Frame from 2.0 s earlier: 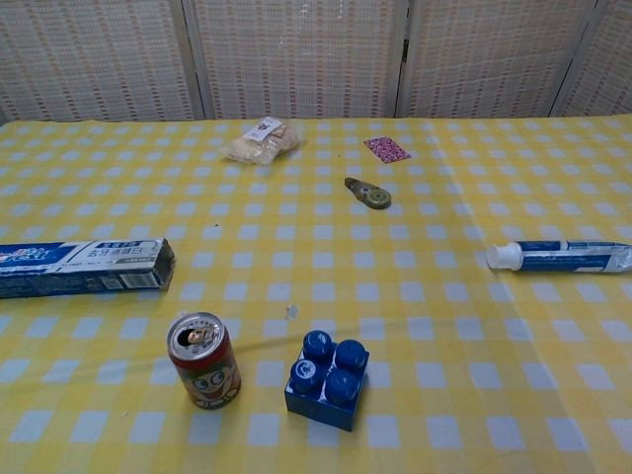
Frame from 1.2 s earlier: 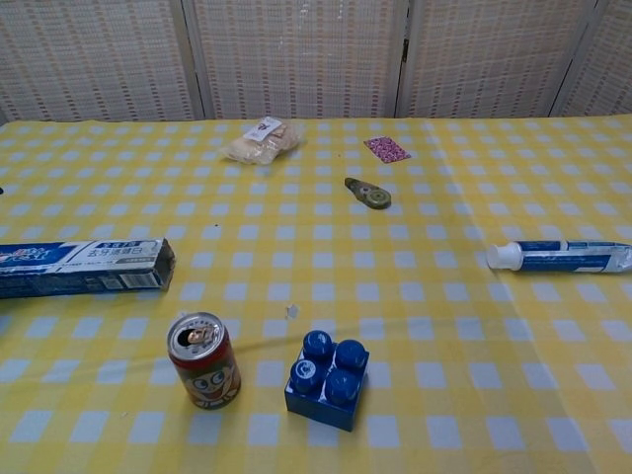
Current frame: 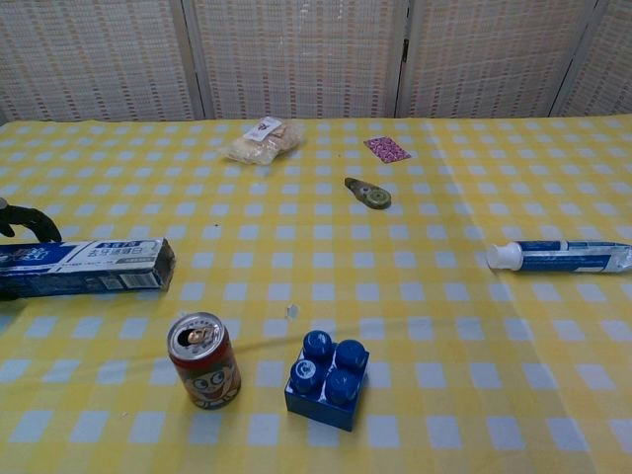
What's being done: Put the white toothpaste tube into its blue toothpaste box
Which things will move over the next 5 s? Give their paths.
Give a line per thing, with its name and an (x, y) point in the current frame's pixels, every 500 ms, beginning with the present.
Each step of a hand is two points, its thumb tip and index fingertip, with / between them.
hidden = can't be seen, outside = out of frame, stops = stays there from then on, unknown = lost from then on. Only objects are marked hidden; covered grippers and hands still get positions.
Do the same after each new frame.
blue toothpaste box: (79, 268) (80, 267) (85, 262) (90, 241) (95, 217) (85, 189) (76, 168) (76, 165) (74, 166) (77, 172) (107, 197)
white and blue toothpaste tube: (562, 257) (562, 257) (562, 257) (562, 257) (562, 257) (562, 257) (562, 257) (559, 257) (545, 240) (538, 181) (493, 156)
left robot hand: (18, 295)/(59, 242) (33, 292)/(55, 244) (51, 291)/(62, 240) (56, 277)/(67, 219) (51, 267)/(61, 195) (42, 247)/(47, 172) (36, 232)/(35, 155) (38, 230)/(36, 152) (34, 231)/(32, 152) (35, 237)/(35, 159) (64, 253)/(72, 176)
right robot hand: outside outside outside outside outside (630, 272)/(614, 218) (630, 276)/(600, 239) (614, 273)/(586, 239) (591, 256)/(583, 229) (585, 204)/(578, 170) (549, 174)/(536, 137)

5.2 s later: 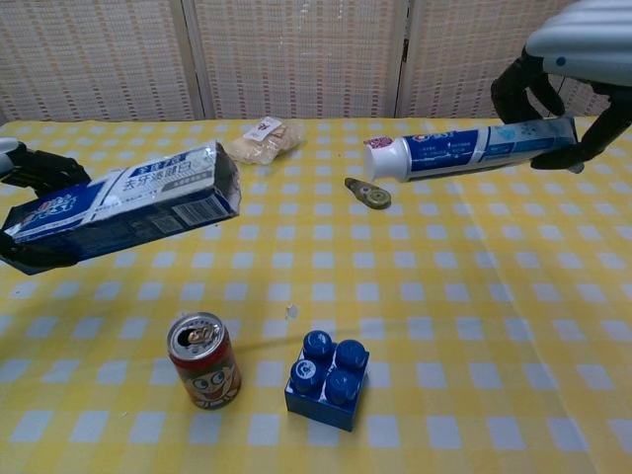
blue toothpaste box: (122, 208) (148, 208) (162, 220) (166, 211) (173, 209) (191, 206) (201, 197) (202, 184) (200, 170) (197, 156) (188, 111)
white and blue toothpaste tube: (471, 149) (402, 166) (376, 160) (366, 158) (361, 158) (332, 161) (288, 163) (259, 153) (254, 139) (249, 144) hidden
left robot hand: (78, 261)/(91, 185) (102, 262)/(117, 185) (112, 270)/(131, 195) (120, 264)/(136, 188) (126, 262)/(142, 186) (143, 260)/(158, 184) (154, 252)/(165, 177) (155, 245)/(164, 167) (151, 237)/(161, 155) (150, 224)/(157, 142) (146, 185)/(144, 103)
right robot hand: (531, 164)/(515, 126) (464, 178)/(447, 142) (441, 169)/(422, 134) (433, 164)/(414, 129) (428, 164)/(408, 130) (400, 164)/(381, 130) (356, 165)/(338, 130) (324, 153)/(306, 115) (315, 131)/(305, 79) (306, 121)/(323, 29) (309, 98)/(328, 10)

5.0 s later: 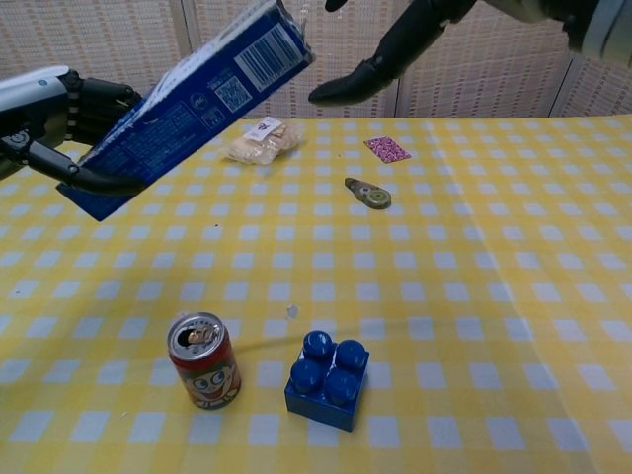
blue toothpaste box: (188, 111) (150, 65) (105, 47) (33, 17) (80, 81) (135, 177) (128, 219) (136, 247) (147, 270) (152, 278) (156, 280)
left robot hand: (146, 185)/(144, 103) (126, 151)/(117, 65) (101, 132)/(79, 49) (48, 83)/(33, 8) (77, 154)/(68, 70) (102, 244)/(102, 169) (93, 273)/(99, 204) (99, 293)/(108, 229) (109, 309)/(120, 248) (115, 311)/(134, 237) (80, 283)/(112, 166)
right robot hand: (309, 98)/(328, 10) (412, 22)/(415, 0) (525, 130)/(506, 53) (584, 199)/(556, 115) (587, 224)/(555, 129) (605, 236)/(574, 132) (627, 252)/(622, 164) (630, 259)/(630, 174) (630, 261)/(630, 175) (630, 255)/(630, 168) outside

